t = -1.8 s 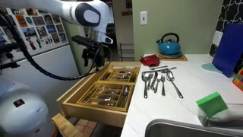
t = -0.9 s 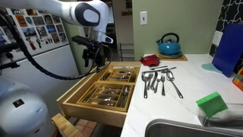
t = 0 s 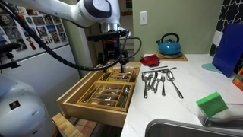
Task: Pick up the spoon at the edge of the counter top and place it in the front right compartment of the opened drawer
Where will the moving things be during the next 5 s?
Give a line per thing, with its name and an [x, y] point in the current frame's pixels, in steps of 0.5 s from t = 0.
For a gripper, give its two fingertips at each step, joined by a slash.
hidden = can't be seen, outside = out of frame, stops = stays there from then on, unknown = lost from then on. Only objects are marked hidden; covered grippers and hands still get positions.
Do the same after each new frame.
gripper: [122, 73]/[106, 73] [136, 75]/[119, 76] [144, 75]/[129, 75] [144, 75]/[129, 76] [148, 79]/[133, 80] [148, 82]/[139, 82] [149, 82]/[140, 83] [149, 82]/[142, 83] [149, 82]/[143, 82] [149, 80]/[142, 81] [148, 80]/[142, 80]

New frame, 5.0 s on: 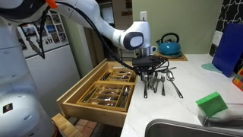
large silver spoon: [145, 85] [145, 85] [145, 85] [141, 84] [135, 83] [128, 84] [125, 85] [124, 91] [123, 96] [123, 97] [122, 98]
gripper: [148, 80]/[142, 80] [147, 82]/[141, 82] [147, 84]/[142, 84] [145, 84]/[143, 84] [132, 79]/[131, 79] [126, 82]/[124, 81] [126, 86]/[125, 86] [124, 90]/[123, 89] [125, 96]/[124, 96] stops

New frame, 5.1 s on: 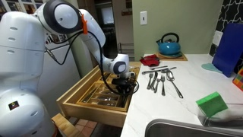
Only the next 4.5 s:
gripper: [126, 97]/[123, 97] [128, 96]/[122, 96] [125, 94]/[119, 95] [122, 85]/[118, 86] [116, 80]/[115, 81] [108, 74]/[100, 76] [103, 70]/[92, 72] stops

